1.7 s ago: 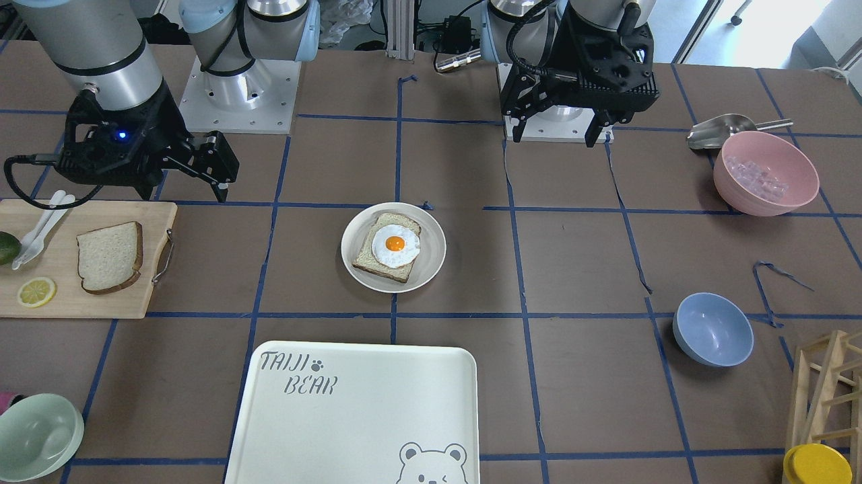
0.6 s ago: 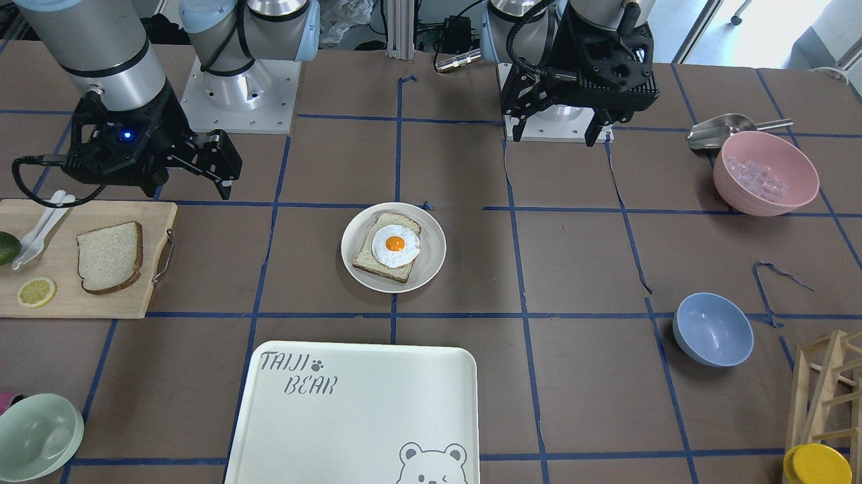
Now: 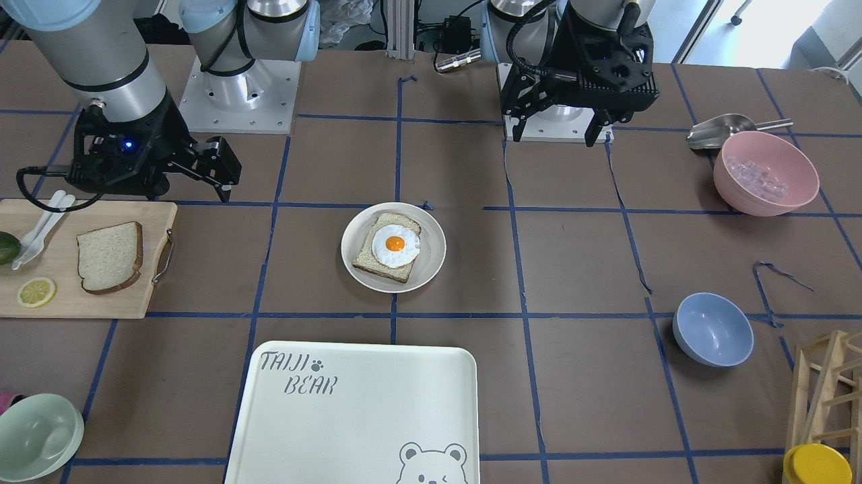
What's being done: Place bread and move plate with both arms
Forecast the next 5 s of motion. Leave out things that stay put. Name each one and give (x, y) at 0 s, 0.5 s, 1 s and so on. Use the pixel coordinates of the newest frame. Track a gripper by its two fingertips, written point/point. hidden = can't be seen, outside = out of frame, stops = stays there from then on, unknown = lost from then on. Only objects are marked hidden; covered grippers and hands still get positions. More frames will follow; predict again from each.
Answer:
robot's right gripper: (225, 197)/(158, 195) (230, 193)/(163, 191) (238, 194)/(173, 193) (237, 199)/(174, 199) (189, 240)/(132, 244) (148, 276)/(98, 278) (148, 268)/(105, 270) (149, 263)/(108, 264) (147, 263)/(110, 263) (138, 263)/(118, 263) (126, 263)/(122, 263)

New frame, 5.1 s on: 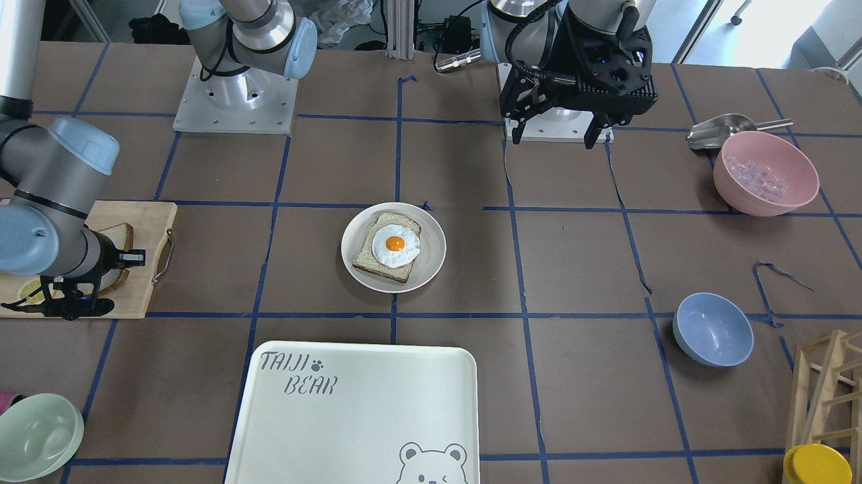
plain bread slice: (104, 258) (104, 248) (105, 238) (186, 223) (295, 206) (359, 209) (377, 220) (389, 232) (396, 239) (392, 240) (388, 240)
robot's right gripper: (124, 262)/(120, 262) (108, 247)/(104, 247) (107, 237)/(104, 237) (194, 224)/(191, 223) (306, 206)/(303, 205) (368, 204)/(365, 203) (390, 220)/(387, 219) (397, 234)/(394, 233) (407, 240)/(404, 238) (422, 251)/(391, 232) (406, 247)/(362, 228)

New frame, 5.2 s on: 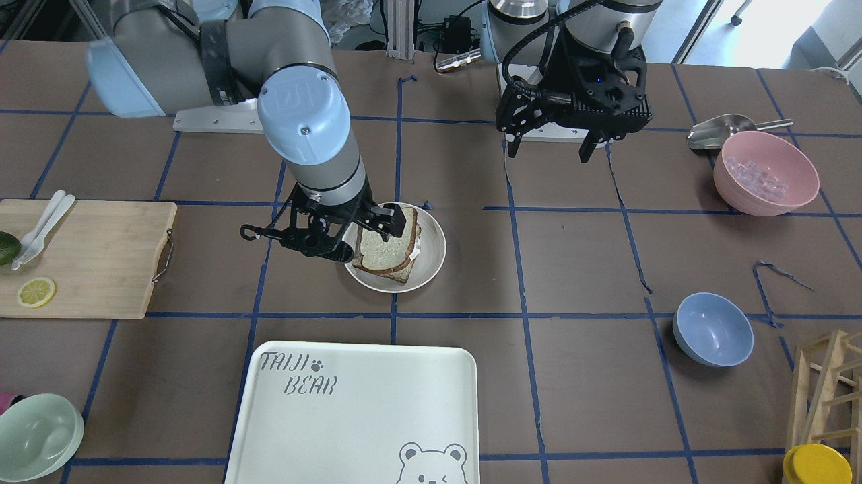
plain bread slice: (387, 241) (387, 241) (387, 241) (387, 241) (387, 241) (388, 241) (393, 242) (395, 243) (389, 248) (383, 253) (381, 265)
round white plate: (393, 247) (393, 247) (393, 247) (393, 247) (393, 247) (395, 248) (398, 248) (401, 250) (396, 255) (392, 260) (390, 270)
bread slice with fried egg: (389, 247) (389, 247) (389, 247) (389, 247) (389, 247) (391, 248) (394, 249) (396, 251) (392, 256) (387, 261) (385, 272)
robot's left gripper: (577, 157)/(512, 153) (555, 209)/(497, 207) (528, 237)/(478, 237) (499, 250)/(453, 249) (486, 258)/(443, 257) (476, 258)/(437, 257) (469, 254)/(435, 252) (454, 254)/(448, 254) (450, 253)/(446, 253) (444, 252)/(442, 252) (442, 261)/(440, 261)
robot's right gripper: (383, 234)/(332, 221) (297, 209)/(234, 210) (270, 203)/(204, 205) (267, 194)/(200, 196) (258, 192)/(189, 193) (253, 187)/(183, 188) (251, 187)/(180, 187) (232, 191)/(161, 189) stops

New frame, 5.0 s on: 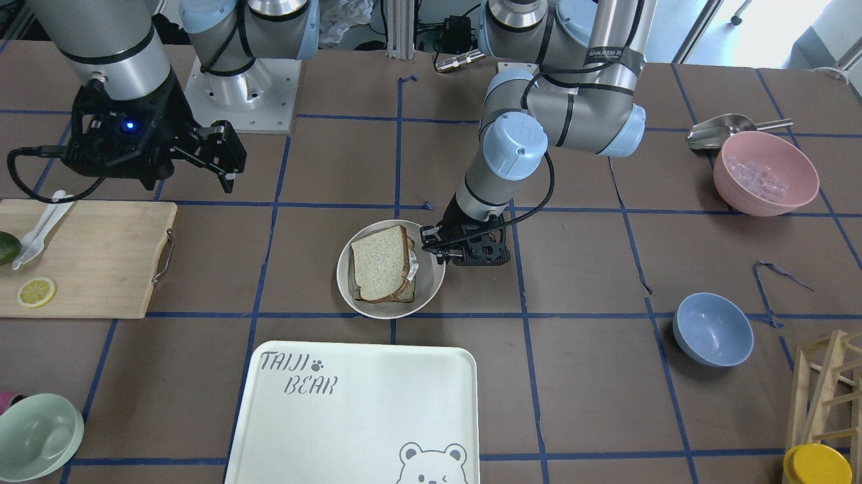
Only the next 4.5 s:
plain bread slice: (381, 263) (375, 282) (368, 336) (361, 395) (359, 422) stops
round white plate: (391, 269) (386, 289) (380, 340) (373, 396) (371, 420) stops
bread slice with fried egg: (385, 270) (379, 290) (373, 342) (366, 399) (364, 423) stops
robot's left gripper: (441, 259)/(439, 259) (440, 281)/(438, 281) (437, 330)/(435, 330) (433, 395)/(431, 395) (432, 412)/(430, 412) (447, 411)/(420, 413) (483, 364)/(429, 368) (515, 268)/(456, 271) (545, 205)/(480, 202) (557, 182)/(492, 178)

